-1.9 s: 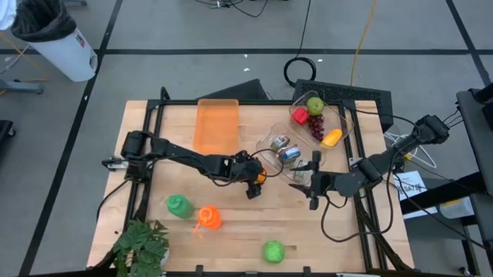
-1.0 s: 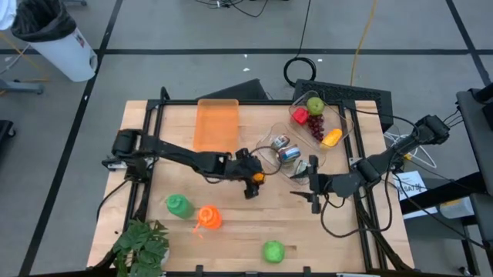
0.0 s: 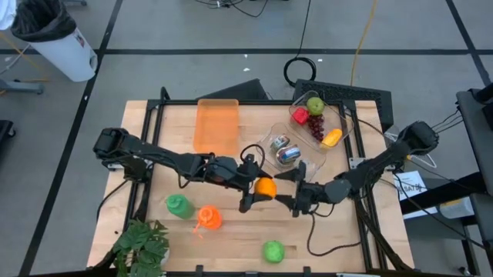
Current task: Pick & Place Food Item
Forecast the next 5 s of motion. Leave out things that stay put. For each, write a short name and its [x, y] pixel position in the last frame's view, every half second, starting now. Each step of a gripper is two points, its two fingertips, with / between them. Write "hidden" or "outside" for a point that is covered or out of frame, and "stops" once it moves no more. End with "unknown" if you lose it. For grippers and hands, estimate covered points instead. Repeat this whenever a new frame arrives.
orange fruit: [266, 189] [268, 187] [279, 171] [308, 130] [319, 129] [321, 134] stops
green toy cabbage: [273, 252] [273, 252] [273, 252] [273, 252] [273, 252] [273, 252] [273, 252] [273, 252] [269, 249] [267, 235] [287, 178]
robot's left gripper: [272, 179]/[272, 198] [274, 179]/[274, 199] [256, 161]/[254, 185] [252, 157]/[252, 181] [249, 153]/[253, 173] [259, 176]/[259, 197] [266, 172]/[267, 194] [264, 166]/[267, 188] [261, 168]/[265, 190] [260, 169]/[262, 191] [257, 164]/[256, 188]
robot's right gripper: [271, 196]/[274, 177] [261, 197]/[265, 180] [269, 184]/[275, 167] [303, 128]/[317, 118] [310, 122]/[327, 114] [295, 146]/[304, 130] [291, 228]/[285, 204] [277, 260]/[271, 237] [273, 259]/[265, 238] [270, 245]/[265, 228] [285, 191]/[289, 173]

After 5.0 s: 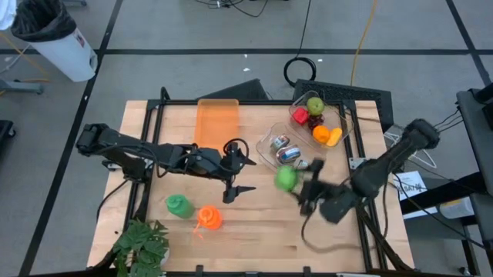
green toy cabbage: [287, 178] [317, 126] [311, 118] stops
green squeeze bottle: [180, 206] [180, 206] [180, 206] [180, 206] [180, 207] [181, 208] [181, 209] [181, 209] [185, 192] [196, 138] [201, 109]
robot's left gripper: [257, 164]/[256, 188] [255, 160]/[254, 183] [242, 149]/[246, 171] [210, 158]/[216, 179] [170, 177]/[183, 194] [161, 192]/[177, 207] [163, 195]/[178, 210] [167, 194]/[178, 208] [174, 182]/[180, 192] [184, 131]/[190, 142] [192, 101]/[200, 109]
robot's right gripper: [285, 191]/[289, 173] [312, 132]/[324, 123] [309, 122]/[323, 111] [298, 140]/[308, 127] [297, 148]/[305, 134] stops

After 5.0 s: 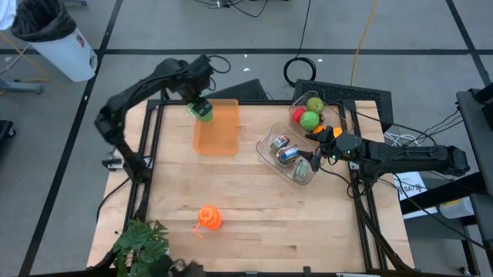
robot's left gripper: [192, 101]/[200, 109] [199, 106]/[206, 114] [200, 105]/[206, 114] [194, 98]/[202, 107] [194, 125]/[199, 134] [199, 161]/[200, 173] [207, 155]/[210, 169] [211, 143]/[214, 157] [217, 149]/[216, 163] [218, 158]/[220, 171] [212, 165]/[214, 177]

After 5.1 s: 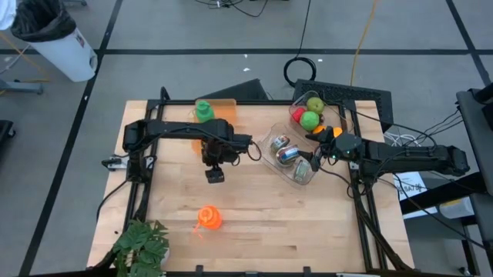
orange squeeze bottle: [209, 218] [209, 218] [209, 218] [209, 218] [213, 218] [216, 219] [223, 182] [218, 129] [215, 130] [218, 135] [220, 137]
robot's left gripper: [206, 167]/[209, 179] [193, 185]/[195, 199] [194, 207]/[195, 224] [203, 205]/[203, 222] [207, 204]/[207, 221] [210, 205]/[209, 218] [214, 175]/[213, 189] [205, 111]/[210, 122] [209, 116]/[214, 125] [212, 122]/[217, 132] [214, 126]/[219, 135]

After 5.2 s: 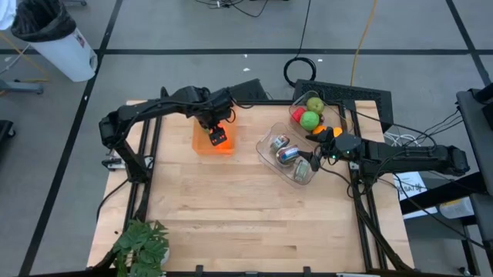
robot's left gripper: [214, 124]/[219, 136] [212, 115]/[217, 129] [189, 104]/[195, 119] [167, 120]/[172, 136] [184, 143]/[185, 157] [187, 150]/[187, 166] [192, 154]/[191, 168] stops
robot's right gripper: [297, 150]/[304, 137] [297, 150]/[304, 137] [297, 152]/[303, 138] [307, 157]/[308, 141] [318, 157]/[318, 141] [320, 156]/[319, 138] [313, 159]/[313, 141] [312, 176]/[308, 157] [309, 181]/[305, 162] stops

